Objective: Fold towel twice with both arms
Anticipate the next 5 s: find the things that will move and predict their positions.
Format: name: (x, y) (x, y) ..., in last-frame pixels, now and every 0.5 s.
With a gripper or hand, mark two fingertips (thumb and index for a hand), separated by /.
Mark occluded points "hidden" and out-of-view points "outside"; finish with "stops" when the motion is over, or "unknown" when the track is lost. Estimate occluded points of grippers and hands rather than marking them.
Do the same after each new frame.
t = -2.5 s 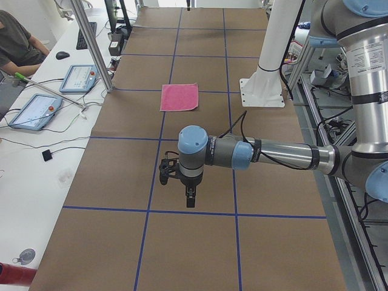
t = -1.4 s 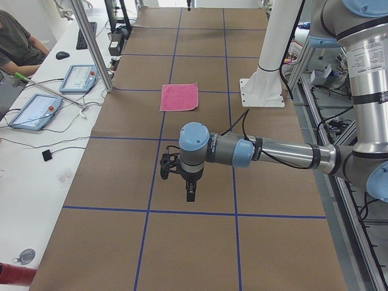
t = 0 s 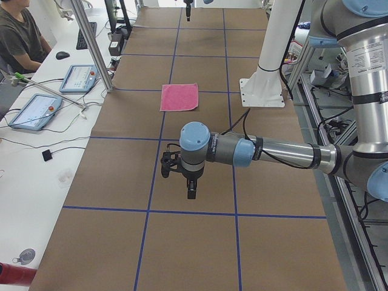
robot's right gripper: (189, 22)/(190, 17) (189, 36)/(192, 31) (191, 51)/(196, 47) (194, 61)/(200, 57) (193, 70)/(200, 65) (191, 80)/(199, 76) (191, 83)/(199, 79) (190, 85)/(198, 81) (190, 85)/(197, 82) (192, 86)/(197, 84) (194, 86)/(197, 85)

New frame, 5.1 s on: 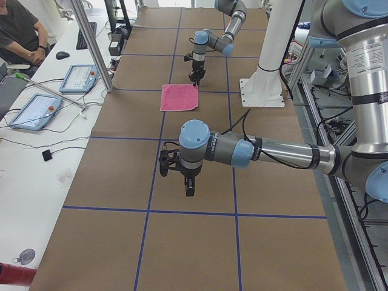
pink and grey towel: (179, 97) (179, 97) (179, 97) (179, 97) (179, 97) (181, 95) (184, 93) (187, 91) stops
robot's left gripper: (188, 193)/(188, 172) (188, 193)/(188, 172) (188, 193)/(188, 172) (188, 193)/(188, 172) (188, 193)/(188, 172) (187, 188)/(185, 167) (182, 174)/(179, 155) (182, 148)/(178, 131) (188, 119)/(180, 105) (200, 104)/(192, 91) (211, 102)/(204, 89)
robot's right gripper: (194, 86)/(197, 85) (194, 86)/(197, 84) (195, 84)/(198, 83) (195, 85)/(198, 83) (197, 84)/(197, 84) (198, 82)/(198, 82) (197, 77)/(197, 77) (202, 76)/(202, 76) (206, 76)/(206, 76) stops

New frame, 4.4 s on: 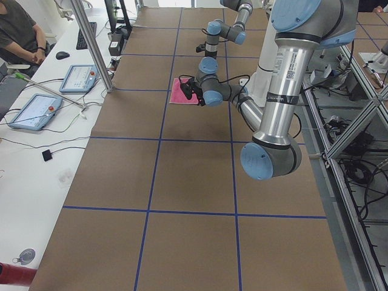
hand on the right: (33, 55)/(35, 62) (33, 55)/(35, 62) (33, 55)/(35, 62) (33, 55)/(35, 62) (33, 55)/(35, 62) (33, 55)/(35, 62) (33, 55)/(35, 62) (33, 55)/(35, 62) (33, 55)/(35, 62) (29, 55)/(31, 61) (25, 54)/(27, 61)
robot's left gripper: (198, 105)/(190, 92) (210, 101)/(203, 89) (211, 104)/(205, 93) (209, 104)/(205, 97) (208, 104)/(205, 99) (208, 103)/(205, 98) (207, 103)/(205, 99) (207, 102)/(205, 99) (206, 99)/(206, 99) (203, 93)/(203, 92) (192, 90)/(192, 89)
robot's right gripper: (208, 77)/(208, 77) (208, 77)/(208, 77) (208, 77)/(208, 77) (208, 77)/(208, 77) (208, 77)/(208, 77) (208, 77)/(208, 77) (208, 77)/(208, 77) (208, 77)/(208, 77) (207, 76)/(207, 76) (204, 73)/(204, 73) (194, 68)/(194, 68)

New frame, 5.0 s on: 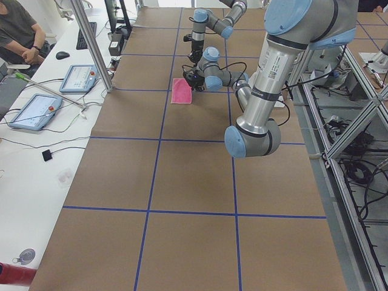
robot's left gripper: (192, 90)/(192, 90) (184, 90)/(184, 90) (180, 92)/(180, 92) (177, 94)/(177, 94) (176, 96)/(176, 96) (175, 97)/(175, 96) (175, 96)/(174, 95) (177, 98)/(169, 88) (176, 95)/(169, 84) stops
robot's right gripper: (195, 68)/(195, 68) (187, 69)/(187, 69) (184, 71)/(185, 71) (182, 73)/(182, 73) (180, 73)/(180, 73) (179, 73)/(179, 73) (177, 72)/(179, 72) (171, 71)/(181, 68) (179, 75)/(189, 72) (183, 78)/(191, 76) (185, 79)/(191, 78)

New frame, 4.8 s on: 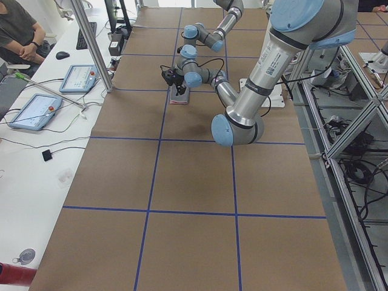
pink and grey towel: (180, 91) (180, 91) (180, 91) (186, 91) (192, 90) (196, 91) (199, 91) stops
robot's left gripper: (176, 95)/(168, 84) (177, 95)/(169, 84) (177, 95)/(169, 84) (177, 91)/(169, 80) (178, 91)/(170, 80) (178, 92)/(170, 81) (181, 95)/(173, 83) (191, 96)/(182, 85) (196, 100)/(189, 91) stops
robot's right gripper: (184, 78)/(190, 77) (187, 79)/(189, 79) (188, 78)/(188, 78) (195, 76)/(195, 76) (210, 81)/(210, 81) (217, 83)/(217, 83) (217, 84)/(221, 83) (206, 78)/(217, 75) (198, 73)/(209, 71) (193, 72)/(204, 70) (187, 76)/(198, 74)

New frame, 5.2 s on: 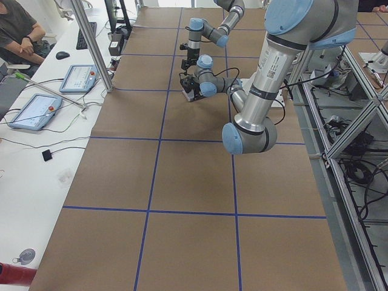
hand on the left: (28, 47)/(30, 52) (26, 46)/(28, 51) (25, 45)/(27, 49) (32, 50)/(34, 55) (38, 55)/(40, 59) outside outside outside outside outside outside
hand on the right: (21, 46)/(24, 52) (18, 44)/(20, 50) (16, 42)/(18, 48) (25, 46)/(27, 52) (32, 50)/(35, 56) outside outside outside outside outside outside
robot's left gripper: (194, 99)/(190, 92) (204, 95)/(199, 88) (217, 92)/(212, 85) (219, 90)/(214, 84) (219, 90)/(214, 84) (220, 91)/(214, 86) (221, 91)/(217, 87) (224, 90)/(219, 86) (224, 90)/(220, 87) (224, 91)/(221, 87) (222, 89)/(222, 89)
robot's right gripper: (185, 75)/(196, 73) (180, 72)/(191, 71) (178, 71)/(188, 69) stops

